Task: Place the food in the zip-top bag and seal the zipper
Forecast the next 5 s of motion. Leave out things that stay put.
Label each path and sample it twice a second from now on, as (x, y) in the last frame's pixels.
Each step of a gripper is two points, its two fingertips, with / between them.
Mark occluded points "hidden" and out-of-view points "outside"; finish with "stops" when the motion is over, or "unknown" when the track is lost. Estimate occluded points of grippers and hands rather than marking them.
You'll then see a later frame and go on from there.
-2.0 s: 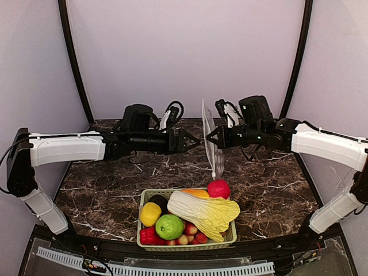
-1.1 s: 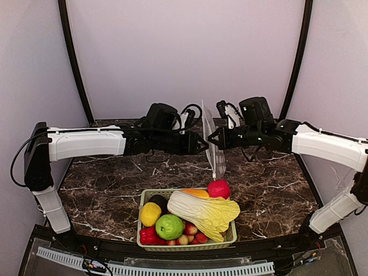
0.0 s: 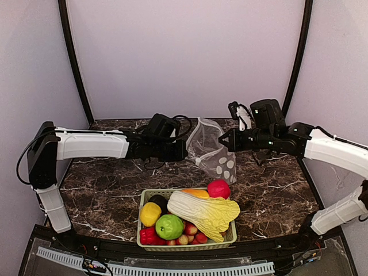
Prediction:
clear zip-top bag with white dots: (213, 151) (212, 151) (217, 152) (219, 151) stops
yellow lemon: (151, 214) (151, 214) (151, 214) (151, 214) (151, 214) (151, 214) (151, 214) (151, 214) (153, 213) (151, 210) (142, 192)
left gripper: (188, 153)/(187, 152) (187, 152)/(186, 151) (198, 150)/(196, 149) (189, 156)/(188, 153) (163, 180)/(162, 177) (148, 199)/(148, 195) (155, 209)/(154, 202) (156, 211)/(156, 203) (158, 212)/(158, 204) (156, 208)/(156, 201) (147, 190)/(148, 185)
right gripper: (218, 140)/(219, 139) (219, 142)/(220, 141) (217, 146)/(217, 145) (215, 147)/(216, 146) stops

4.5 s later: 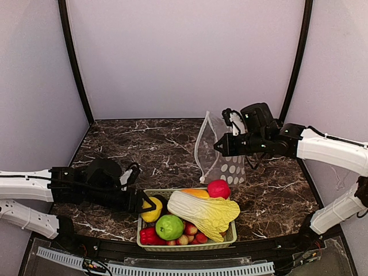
clear zip-top bag with white dots: (220, 151) (220, 150) (213, 149) (208, 149) stops
yellow lemon: (151, 209) (142, 191) (185, 148) (199, 153) (202, 159) (210, 166) (218, 174) stops
left gripper: (156, 208)/(156, 201) (147, 189)/(147, 184) (189, 146)/(188, 143) (204, 150)/(202, 147) (201, 151)/(199, 148) (191, 151)/(190, 148) (182, 152)/(181, 149) (171, 189)/(172, 182) (169, 220)/(171, 209) (173, 230)/(174, 217) (174, 234)/(176, 221)
right gripper: (213, 147)/(214, 145) (213, 147)/(214, 145) (210, 145)/(211, 144) (208, 145)/(209, 144) stops

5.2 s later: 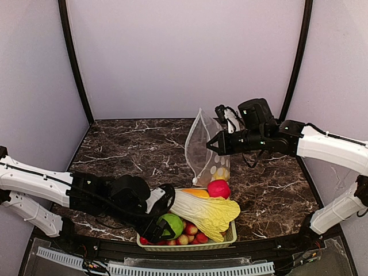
round green fruit: (170, 227) (168, 223) (163, 215) (159, 195) (156, 173) (167, 157) (189, 148) (199, 144) (207, 161) (214, 175) (214, 175)
left gripper: (174, 235)/(176, 221) (172, 232)/(174, 219) (167, 223)/(168, 211) (163, 202)/(165, 191) (161, 180)/(162, 171) (172, 163)/(172, 156) (194, 152)/(193, 146) (205, 149)/(203, 144) (207, 150)/(203, 143) (206, 152)/(201, 146) (186, 171)/(182, 166)

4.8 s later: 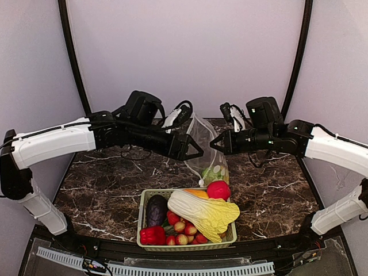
red bell pepper: (152, 236) (152, 236) (152, 236) (152, 236) (152, 236) (153, 236) (153, 235) (153, 233) (151, 226) (149, 203) (161, 175)
left gripper: (204, 154)/(200, 148) (165, 191)/(162, 186) (161, 207)/(160, 201) (157, 223)/(157, 216) (154, 232)/(155, 224) (156, 235)/(158, 226) (158, 235)/(160, 226) (157, 233)/(159, 224) (154, 226)/(156, 218) (150, 202)/(152, 196) (160, 174)/(162, 169)

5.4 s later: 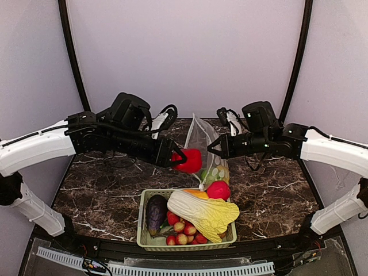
clear zip-top bag with white dots: (207, 153) (203, 154) (200, 155) (198, 157) (198, 158) (199, 157) stops
round green fruit: (214, 175) (211, 177) (207, 177) (205, 178) (206, 178) (208, 178) stops
red bell pepper: (187, 160) (190, 149) (195, 149) (200, 153) (202, 160) stops
left gripper: (186, 160)/(186, 155) (190, 150)/(190, 145) (197, 150)/(196, 145) (203, 150)/(201, 145) (207, 152)/(203, 145) (200, 144)/(197, 139) (185, 146)/(183, 142) (161, 166)/(161, 163) (154, 193)/(154, 189) (164, 204)/(163, 196) (167, 208)/(166, 198)

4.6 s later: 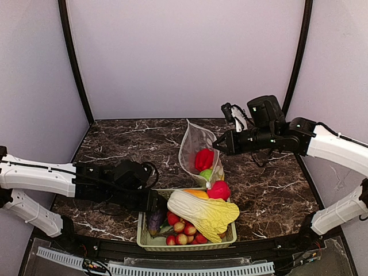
clear zip-top bag with white dots: (201, 155) (201, 155) (201, 155) (201, 155) (201, 155) (201, 155) (201, 156) (200, 157) (198, 159) (195, 163) (194, 166)
red bell pepper: (204, 159) (204, 160) (205, 160) (205, 160) (205, 160) (205, 160) (204, 161) (202, 162) (200, 162) stops
purple eggplant: (156, 214) (156, 214) (157, 214) (157, 214) (157, 214) (152, 211) (153, 198) (160, 180) (168, 168) (179, 164) (183, 171)
left gripper: (166, 206)/(165, 198) (167, 209)/(167, 198) (167, 212)/(168, 199) (166, 213)/(168, 200) (165, 212)/(167, 200) (160, 209)/(163, 198) (160, 193)/(163, 184) (166, 170)/(167, 164) (173, 155)/(173, 150) (183, 151)/(182, 147) (189, 155)/(187, 150)
right gripper: (212, 145)/(213, 144) (212, 145)/(213, 144) (213, 145)/(213, 143) (213, 144)/(213, 143) (213, 144)/(213, 143) (213, 144)/(213, 143) (210, 145)/(211, 144) (206, 145)/(207, 144) (203, 147)/(203, 146) (200, 150)/(200, 149) (197, 153)/(198, 152)

